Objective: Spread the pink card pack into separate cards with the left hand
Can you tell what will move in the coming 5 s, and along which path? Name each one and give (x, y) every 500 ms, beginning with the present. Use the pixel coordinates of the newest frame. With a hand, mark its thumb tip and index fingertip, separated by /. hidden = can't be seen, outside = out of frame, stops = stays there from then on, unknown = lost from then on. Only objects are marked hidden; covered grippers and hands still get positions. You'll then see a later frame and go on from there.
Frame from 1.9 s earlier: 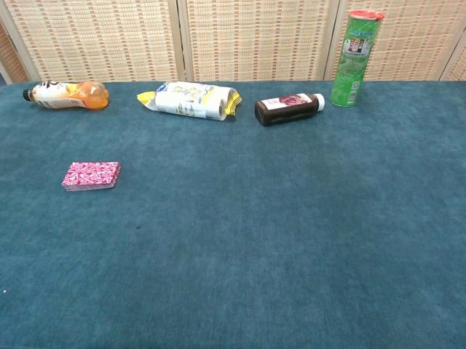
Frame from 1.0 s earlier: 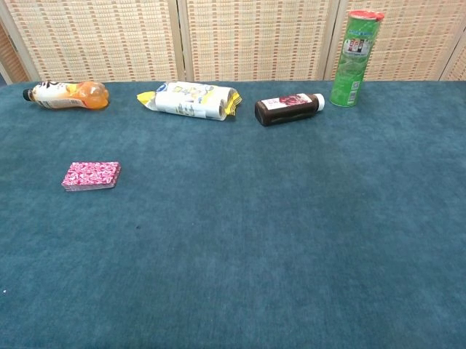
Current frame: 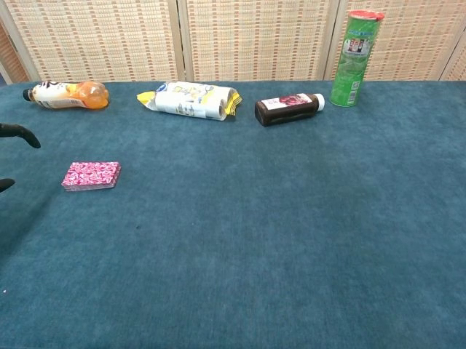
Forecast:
pink patterned card stack: (92, 174) (92, 174) (92, 174) (92, 174) (92, 174) (92, 174) (92, 175) (94, 170) (62, 162) (27, 178) (25, 187)
left robot hand: (13, 181)/(39, 147) (49, 181)/(58, 149) (70, 188)/(74, 157) (82, 191)/(86, 158) (91, 192)/(93, 159) (92, 190)/(93, 158) (92, 189)/(94, 161) (94, 184)/(96, 157) (60, 177)/(65, 148) (24, 193)/(32, 165) (22, 199)/(32, 165)

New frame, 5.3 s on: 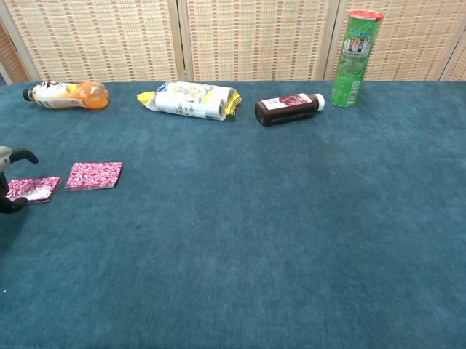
pink patterned card stack: (94, 175) (94, 175) (94, 175) (94, 175) (94, 175) (94, 175) (94, 176) (95, 174) (75, 185) (43, 205) (22, 226)
left robot hand: (25, 200)/(37, 161) (71, 181)/(82, 146) (90, 189)/(99, 154) (92, 193)/(100, 160) (98, 188)/(102, 155) (96, 189)/(100, 158) (95, 191)/(98, 163) (95, 189)/(98, 163) (72, 200)/(78, 172) (37, 223)/(48, 190) (19, 246)/(32, 207)

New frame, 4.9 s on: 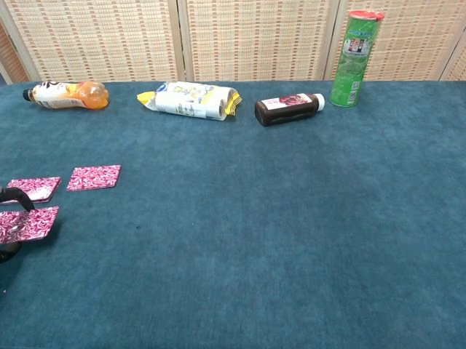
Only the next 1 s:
left robot hand: (20, 245)/(32, 210) (17, 249)/(30, 196) outside

